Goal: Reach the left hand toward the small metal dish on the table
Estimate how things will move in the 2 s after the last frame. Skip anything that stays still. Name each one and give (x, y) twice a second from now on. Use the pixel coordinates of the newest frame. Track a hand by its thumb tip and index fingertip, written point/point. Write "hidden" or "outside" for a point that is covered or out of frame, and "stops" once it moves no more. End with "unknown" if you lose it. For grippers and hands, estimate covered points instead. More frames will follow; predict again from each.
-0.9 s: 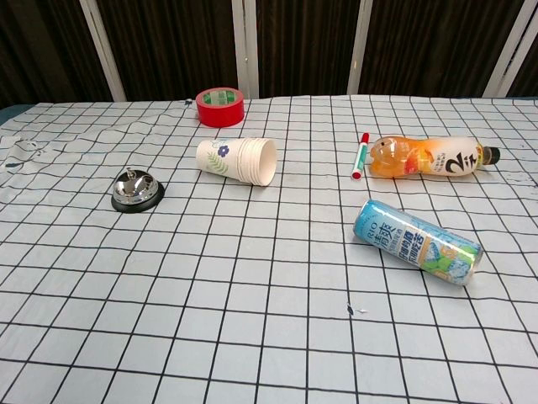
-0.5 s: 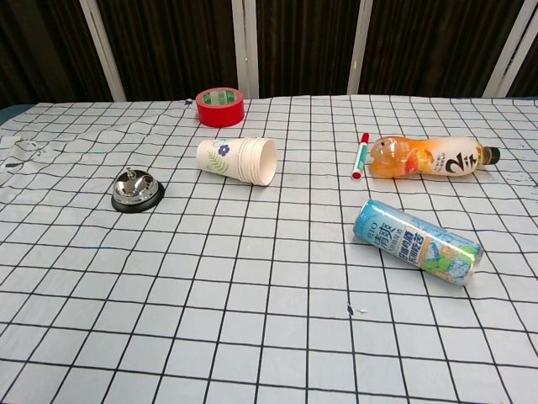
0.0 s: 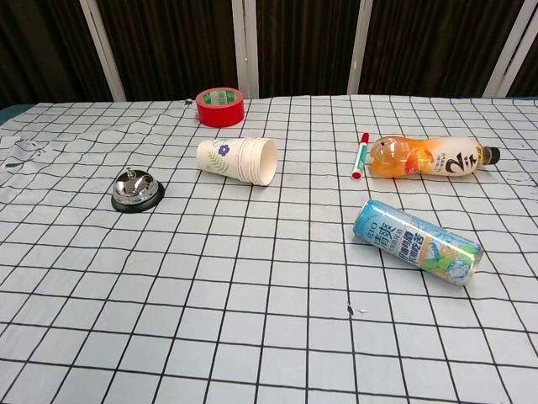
left robot hand: outside (16, 121)/(62, 80) (101, 164)/(137, 132) (137, 190)/(170, 162) (144, 190)/(177, 162)

